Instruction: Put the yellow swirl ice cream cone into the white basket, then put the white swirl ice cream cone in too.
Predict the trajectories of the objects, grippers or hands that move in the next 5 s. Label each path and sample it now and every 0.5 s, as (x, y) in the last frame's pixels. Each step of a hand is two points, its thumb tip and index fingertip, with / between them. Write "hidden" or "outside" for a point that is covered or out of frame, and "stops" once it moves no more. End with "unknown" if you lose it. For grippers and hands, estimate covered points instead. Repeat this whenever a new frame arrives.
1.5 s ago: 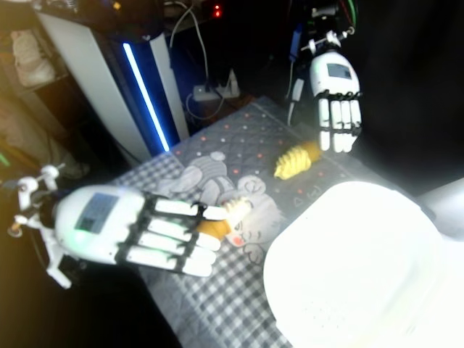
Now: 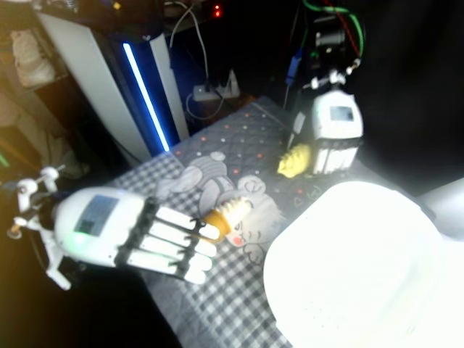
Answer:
yellow swirl ice cream cone: (302, 158) (348, 192) (358, 220) (343, 244) (345, 252) stops
white swirl ice cream cone: (220, 224) (220, 224) (220, 224) (220, 224) (220, 224) (221, 227) (250, 239) (279, 250) (307, 267) (332, 303) (341, 293)
left robot hand: (157, 215)/(218, 233) (163, 216)/(223, 232) (165, 205)/(227, 215) (164, 187)/(232, 187) (210, 181)/(261, 184) (212, 203)/(255, 206) (242, 213)/(298, 214) (273, 224)/(341, 222) (301, 236)/(378, 233) (322, 255)/(392, 252) (231, 196)/(311, 162)
right robot hand: (288, 149)/(317, 173) (325, 185)/(360, 215) (323, 185)/(375, 216) (297, 159)/(371, 190) (303, 107)/(374, 102) (299, 109)/(365, 107) (297, 111)/(361, 112) (295, 113)/(356, 117) (293, 116)/(351, 122) (290, 118)/(344, 125) (290, 97)/(351, 88)

